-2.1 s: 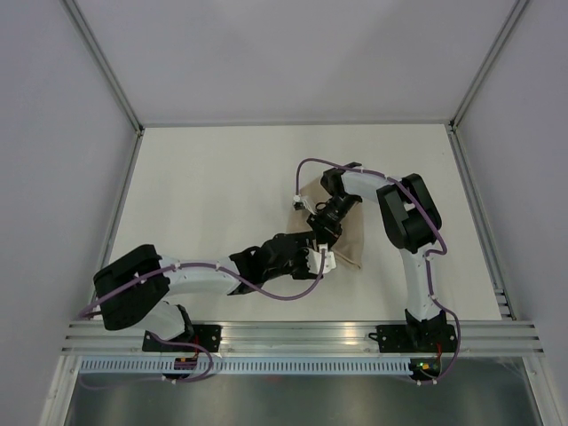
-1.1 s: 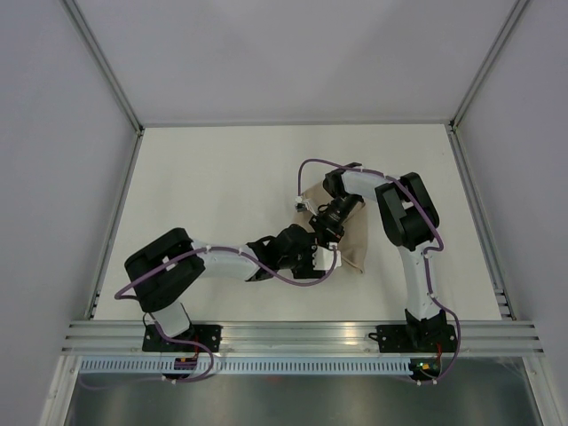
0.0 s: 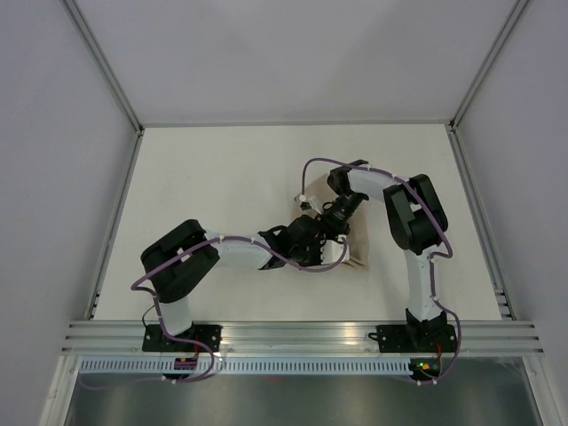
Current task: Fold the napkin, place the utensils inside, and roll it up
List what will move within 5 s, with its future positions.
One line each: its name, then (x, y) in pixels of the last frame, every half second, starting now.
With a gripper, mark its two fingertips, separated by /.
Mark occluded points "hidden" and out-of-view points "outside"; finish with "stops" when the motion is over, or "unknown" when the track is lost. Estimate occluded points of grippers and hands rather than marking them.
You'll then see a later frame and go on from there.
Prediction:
beige cloth napkin: (334, 225) (334, 225) (330, 226) (328, 225) (327, 225) (326, 227) (323, 229) (327, 226) stops
robot's left gripper: (322, 258)/(322, 258) (321, 257)/(321, 257) (319, 256)/(319, 256) (317, 257)/(317, 257) (317, 256)/(317, 256) (316, 242)/(317, 246) (301, 227)/(304, 231) (295, 231)/(298, 235) (317, 248)/(320, 259) (323, 248)/(324, 260) (327, 254)/(327, 256)
robot's right gripper: (327, 257)/(330, 251) (342, 231)/(347, 222) (349, 237)/(356, 218) (330, 268)/(333, 243) (328, 261)/(330, 251) (329, 259)/(329, 256) stops

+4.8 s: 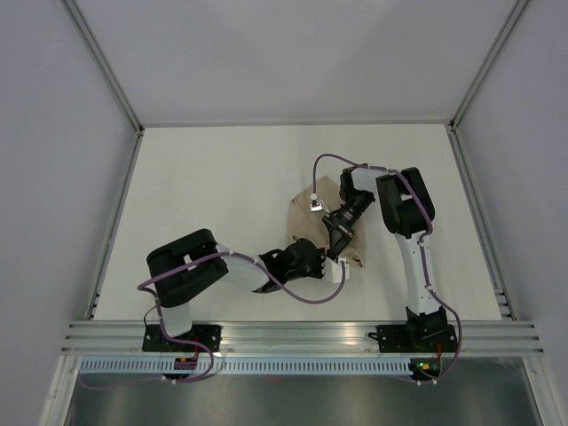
beige cloth napkin: (327, 223) (330, 223) (333, 224) (331, 225) (323, 228) (317, 230) (311, 232) stops
robot's left gripper: (326, 252)/(326, 258) (331, 255)/(331, 257) (335, 257)/(335, 260) (332, 255)/(332, 256) (322, 259)/(322, 259) (317, 261)/(316, 262) (313, 248)/(313, 251) (295, 197)/(300, 202) (287, 191)/(294, 198) (313, 245)/(317, 255) (316, 255)/(317, 272)
robot's right gripper: (332, 258)/(332, 258) (335, 257)/(336, 256) (336, 240)/(338, 235) (352, 227)/(356, 217) (337, 262)/(339, 242) (328, 268)/(327, 254) (325, 264)/(325, 260) (325, 268)/(325, 265) stops

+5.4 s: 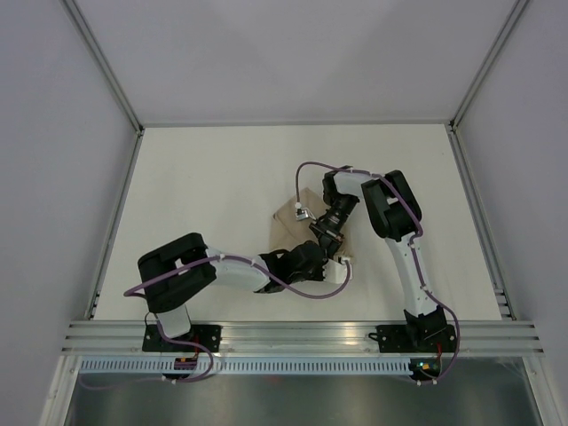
beige cloth napkin: (310, 233) (310, 233) (312, 236) (310, 242) (303, 246) (297, 249) (289, 250) (286, 250) (288, 246) (288, 244) (295, 238)
robot's left gripper: (320, 258)/(320, 262) (323, 260)/(323, 261) (325, 262)/(325, 263) (324, 264)/(324, 264) (319, 271)/(319, 271) (317, 260)/(317, 264) (294, 199)/(300, 205) (278, 190)/(287, 197) (302, 207)/(310, 219) (311, 255)/(313, 268) (308, 251)/(312, 279)
robot's right gripper: (324, 265)/(324, 264) (327, 259)/(329, 257) (344, 227)/(349, 217) (344, 262)/(348, 240) (335, 281)/(335, 258) (331, 273)/(330, 267) (324, 275)/(324, 270) (315, 273)/(315, 270) (315, 271)/(315, 270) (316, 272)/(317, 271) (323, 265)/(324, 265)

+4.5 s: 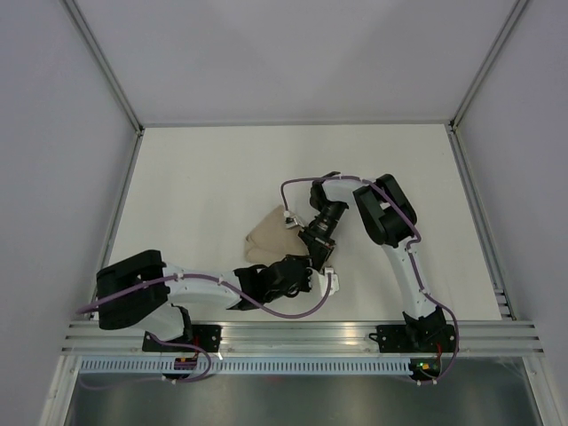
beige cloth napkin: (288, 244) (295, 238) (296, 237) (299, 236) (302, 239) (307, 245) (308, 246) (304, 249) (302, 249) (300, 251) (298, 252)
robot's left gripper: (310, 256)/(312, 270) (308, 250)/(312, 278) (309, 250)/(311, 264) (316, 254)/(317, 261) (321, 256)/(321, 261) (322, 256)/(323, 261) (326, 261)/(326, 264) (321, 266)/(321, 268) (321, 266)/(321, 267) (319, 261)/(319, 265) (309, 230)/(312, 235)
robot's right gripper: (316, 272)/(317, 271) (323, 265)/(324, 265) (323, 265)/(324, 265) (326, 263)/(329, 263) (330, 248)/(335, 245) (356, 218)/(362, 212) (356, 233)/(365, 218) (338, 266)/(342, 244) (333, 282)/(333, 261) (332, 268)/(332, 264) (333, 270)/(333, 266)

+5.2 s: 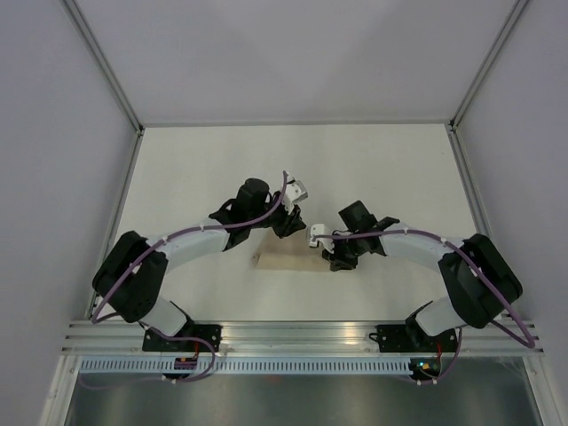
beige cloth napkin: (298, 251) (302, 246) (302, 241) (303, 238) (304, 237) (306, 236) (312, 237) (318, 243) (319, 247) (316, 253) (315, 254)
robot's left gripper: (303, 220)/(305, 225) (292, 230)/(297, 237) (309, 253)/(313, 265) (312, 246)/(315, 258) (310, 239)/(313, 254) (316, 246)/(316, 249) (321, 246)/(321, 249) (327, 247)/(327, 250) (331, 253)/(331, 255) (329, 260)/(329, 262) (329, 260)/(329, 261)
robot's right gripper: (331, 267)/(332, 264) (329, 261)/(329, 259) (332, 259)/(332, 258) (334, 257)/(334, 256) (334, 257)/(335, 256) (336, 255)/(336, 254) (339, 250)/(343, 244) (358, 223)/(368, 213) (348, 252)/(356, 231) (335, 266)/(338, 245) (338, 268)/(339, 257)

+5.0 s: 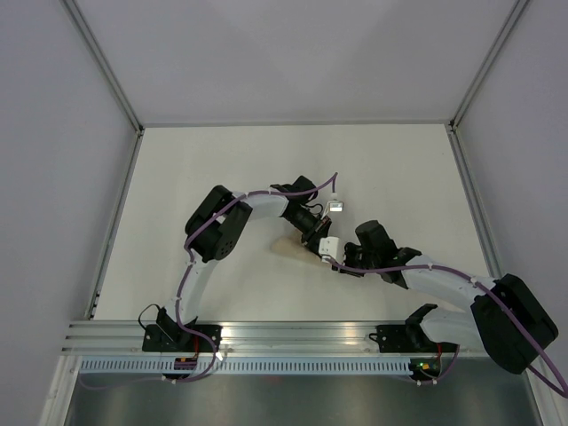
beige cloth napkin: (315, 254) (316, 253) (317, 251) (320, 248) (318, 245) (318, 243) (321, 241) (326, 241) stops
robot's left gripper: (329, 260)/(329, 261) (321, 246)/(323, 250) (304, 215)/(309, 221) (297, 228)/(303, 236) (322, 246)/(326, 258) (324, 244)/(327, 256) (328, 245)/(328, 247) (331, 248)/(332, 248) (329, 254)/(329, 255) (325, 252)/(326, 255) (322, 249)/(323, 253)
robot's right gripper: (338, 267)/(339, 257) (337, 263)/(338, 257) (336, 262)/(337, 256) (337, 254)/(338, 250) (336, 253)/(337, 250) (336, 251)/(337, 249) (337, 250)/(338, 248) (339, 246)/(344, 240) (345, 222)/(353, 211) (351, 231)/(360, 214) (350, 250)/(356, 233)

